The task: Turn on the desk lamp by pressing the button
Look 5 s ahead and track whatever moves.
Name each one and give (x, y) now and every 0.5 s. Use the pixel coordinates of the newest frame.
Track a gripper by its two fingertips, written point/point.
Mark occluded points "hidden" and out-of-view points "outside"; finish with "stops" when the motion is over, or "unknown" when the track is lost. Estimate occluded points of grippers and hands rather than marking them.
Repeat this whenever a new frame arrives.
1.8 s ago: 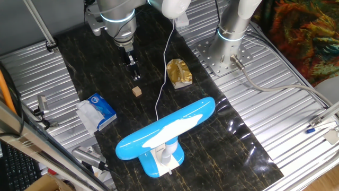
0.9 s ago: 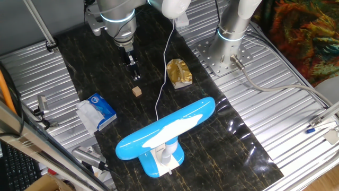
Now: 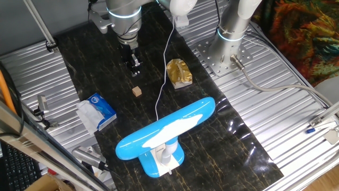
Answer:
gripper: (134, 75)/(128, 67) (131, 73)/(130, 72) (131, 74)/(130, 74) (131, 74)/(130, 74) (131, 74)/(130, 73) (131, 74)/(130, 73) (131, 74)/(131, 74) stops

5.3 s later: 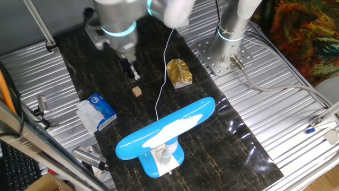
gripper: (134, 83)/(134, 83) (138, 100)/(138, 100) (144, 117)/(144, 117) (149, 127)/(149, 127) (151, 135)/(151, 135) (151, 138)/(151, 138) (150, 140)/(148, 136) (151, 137)/(142, 123) (153, 141)/(141, 122) (150, 138)/(139, 119) (147, 139)/(136, 120)

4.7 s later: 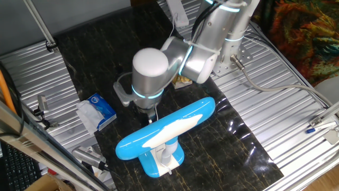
gripper: (148, 135)/(137, 117) (146, 140)/(135, 121) (148, 143)/(137, 124) (150, 142)/(139, 124) (152, 141)/(141, 123) (151, 142)/(140, 123) (153, 141)/(143, 123) (147, 142)/(138, 123) (147, 130)/(137, 111) (146, 130)/(138, 116) (142, 127)/(140, 123)

